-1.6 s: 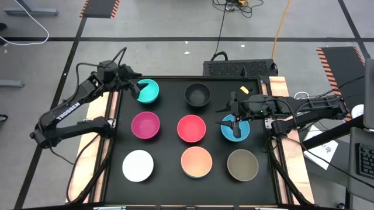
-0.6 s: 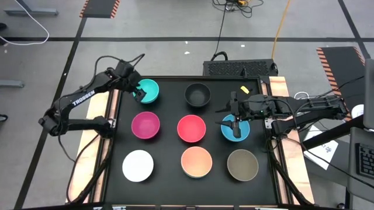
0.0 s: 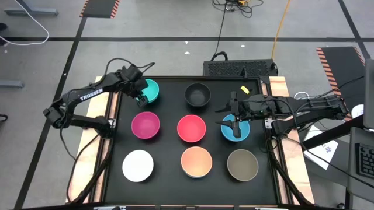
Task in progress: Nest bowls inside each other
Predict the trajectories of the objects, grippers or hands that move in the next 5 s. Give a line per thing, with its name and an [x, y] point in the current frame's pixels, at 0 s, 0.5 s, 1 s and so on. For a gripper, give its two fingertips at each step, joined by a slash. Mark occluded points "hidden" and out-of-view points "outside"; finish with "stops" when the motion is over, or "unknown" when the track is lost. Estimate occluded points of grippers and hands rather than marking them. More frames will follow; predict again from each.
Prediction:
teal bowl: [146, 91] [146, 91] [146, 91] [146, 91] [140, 89] [147, 89] [161, 97] [172, 117] [184, 133] [192, 148] [193, 158]
left gripper: [140, 98]/[136, 89] [139, 98]/[136, 91] [139, 97]/[136, 93] [138, 97]/[137, 94] [138, 96]/[138, 94] [144, 95]/[144, 93] [158, 102]/[158, 100] [168, 121]/[169, 119] [178, 136]/[179, 134] [184, 151]/[185, 148] [185, 160]/[186, 157]

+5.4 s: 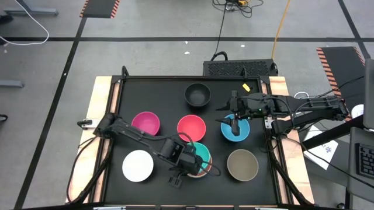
left gripper: [187, 160]/[188, 157] [188, 159]/[189, 157] [188, 161]/[191, 153] [188, 161]/[195, 147] [186, 153]/[192, 137] [175, 137]/[178, 121] [165, 123]/[166, 107] [156, 113]/[156, 97] [147, 104]/[146, 87] [145, 102]/[144, 84] [145, 101]/[143, 83]
right gripper: [216, 110]/[215, 120] [216, 110]/[215, 120] [216, 110]/[215, 120] [216, 110]/[215, 120] [218, 106]/[218, 116] [224, 97]/[222, 106] [227, 95]/[226, 104] [229, 104]/[227, 113] [230, 113]/[229, 122] [231, 116]/[230, 124] [233, 117]/[232, 124]

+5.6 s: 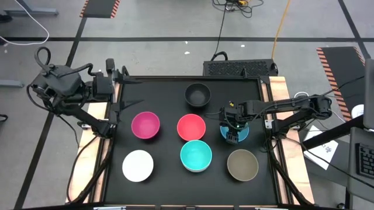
blue bowl: [234, 128] [234, 128] [234, 126] [226, 120] [220, 118] [216, 124] [210, 135] [204, 145] [200, 149] [198, 150] [197, 151]
right gripper: [234, 119]/[234, 124] [234, 121]/[234, 123] [233, 118]/[233, 120] [225, 114]/[226, 116] [221, 113]/[221, 114] [218, 120]/[219, 122] [214, 131]/[215, 133] [208, 140]/[209, 142] [203, 143]/[204, 145] [200, 145]/[202, 147] [200, 146]/[201, 148]

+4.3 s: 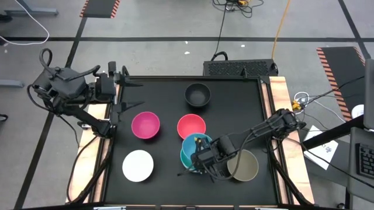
left gripper: [146, 102]/[144, 86] [146, 102]/[144, 86] [146, 103]/[144, 86] [145, 105]/[143, 89] [144, 106]/[143, 89] [143, 107]/[142, 91] [142, 109]/[141, 93] [143, 111]/[142, 95] [143, 111]/[142, 95] [141, 107]/[140, 91] [138, 107]/[137, 90]
right gripper: [200, 145]/[202, 146] [200, 146]/[202, 147] [200, 147]/[201, 149] [199, 149]/[201, 151] [199, 149]/[201, 153] [198, 149]/[201, 155] [198, 149]/[201, 157] [197, 147]/[201, 157] [196, 143]/[200, 153] [199, 139]/[198, 144] [217, 131]/[217, 133]

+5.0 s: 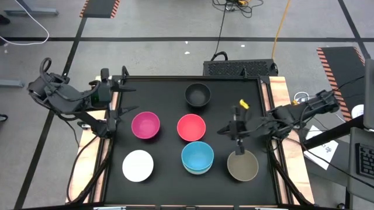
left gripper: [138, 107]/[137, 90] [138, 108]/[137, 90] [137, 112]/[137, 94] [146, 112]/[145, 96] [147, 104]/[143, 92] [143, 107]/[140, 95] [141, 116]/[138, 106] [140, 126]/[138, 116] [139, 132]/[138, 123] [144, 134]/[143, 124] [147, 135]/[146, 125]
right gripper: [217, 131]/[217, 133] [218, 130]/[219, 132] [219, 120]/[220, 121] [223, 112]/[224, 115] stops

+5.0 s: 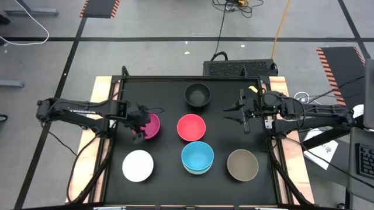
magenta bowl: [146, 125] [146, 125] [146, 125] [146, 124] [153, 122] [157, 116] [167, 114] [182, 129] [188, 142] [194, 148] [198, 151]
left gripper: [147, 135]/[146, 125] [147, 136]/[145, 125] [144, 133]/[144, 128] [144, 131]/[144, 130] [148, 129]/[148, 127] [153, 122]/[153, 121] [161, 120]/[162, 118] [175, 134]/[176, 132] [181, 145]/[182, 143] [186, 152]/[187, 149] [190, 155]/[191, 152]

